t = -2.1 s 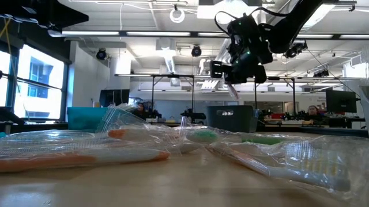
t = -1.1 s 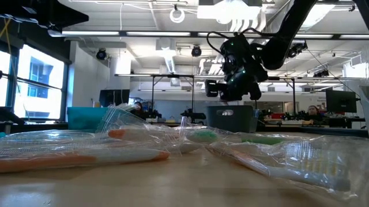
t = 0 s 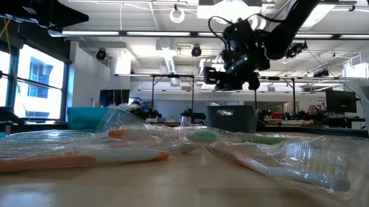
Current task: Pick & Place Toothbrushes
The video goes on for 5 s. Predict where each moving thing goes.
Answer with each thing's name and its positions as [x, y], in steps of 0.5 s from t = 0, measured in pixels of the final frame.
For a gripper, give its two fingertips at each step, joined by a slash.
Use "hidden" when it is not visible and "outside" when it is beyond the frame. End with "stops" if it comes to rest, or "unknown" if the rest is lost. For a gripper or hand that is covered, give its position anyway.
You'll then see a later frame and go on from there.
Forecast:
robot's right gripper: [216, 89]/[221, 89] [212, 66]/[216, 67] [206, 52]/[210, 53] [197, 40]/[202, 42] [179, 30]/[181, 35] [179, 34]/[182, 38] [173, 82]/[178, 85] [160, 92]/[160, 92] [168, 96]/[168, 96] [164, 94]/[164, 94] [167, 94]/[175, 96]

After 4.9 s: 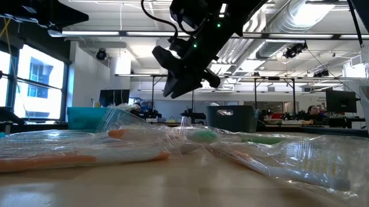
robot's right gripper: [166, 95]/[173, 96] [169, 112]/[177, 114] [174, 133]/[181, 134] [171, 112]/[178, 114] [196, 119]/[203, 120] [193, 124]/[201, 125] [193, 128]/[200, 128] [192, 129]/[199, 130] [192, 129]/[201, 130] [183, 116]/[194, 119] [183, 116]/[193, 119]

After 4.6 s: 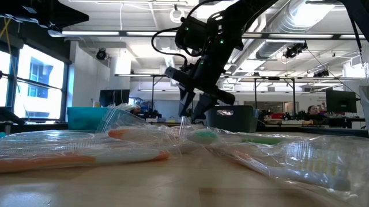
robot's right gripper: [181, 116]/[192, 119] [183, 116]/[193, 119] [185, 125]/[195, 126] [185, 134]/[196, 135] [185, 133]/[195, 135] [185, 133]/[195, 134] [188, 133]/[194, 134] [190, 133]/[192, 133] [190, 133]/[191, 133] [182, 129]/[183, 129] [178, 91]/[179, 91]

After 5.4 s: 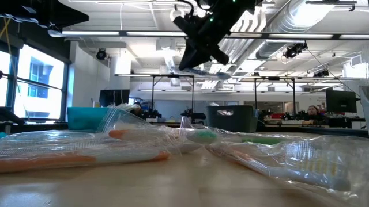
blue wrapped toothbrush: [199, 73] [214, 56] [243, 38] [291, 22] [331, 16] hidden hidden hidden [364, 70] stops
robot's left gripper: [90, 18]/[90, 18] [90, 18]/[90, 18] [90, 18]/[90, 18] [90, 18]/[90, 18] [90, 21]/[90, 21] [90, 21]/[90, 21] [89, 23]/[89, 23] [89, 26]/[89, 26] stops
robot's right gripper: [182, 69]/[182, 69] [193, 54]/[194, 55] [218, 48]/[219, 49] [259, 44]/[260, 45] [330, 19]/[332, 19] outside outside outside outside outside [304, 28]/[304, 29]

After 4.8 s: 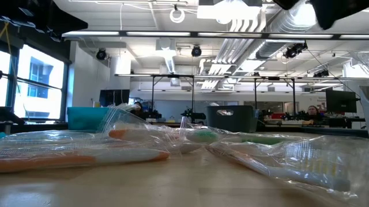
robot's right gripper: [326, 28]/[328, 29] [282, 32]/[282, 33] [262, 37]/[262, 38] [245, 28]/[245, 29] [230, 40]/[230, 41] [227, 53]/[227, 53] [227, 55]/[227, 56] [230, 61]/[230, 61] [230, 54]/[230, 54] [231, 57]/[231, 57] [231, 58]/[232, 58]

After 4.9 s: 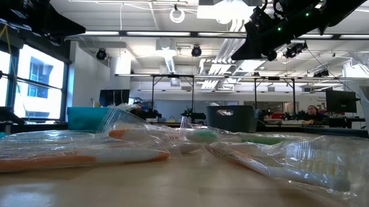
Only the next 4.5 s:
robot's right gripper: [232, 58]/[232, 58] [230, 57]/[230, 58] [228, 56]/[229, 56] [223, 38]/[223, 38] [210, 40]/[210, 40] [197, 47]/[197, 47] [197, 47]/[197, 47] [197, 50]/[197, 50] [198, 63]/[198, 63] [197, 63]/[197, 64]

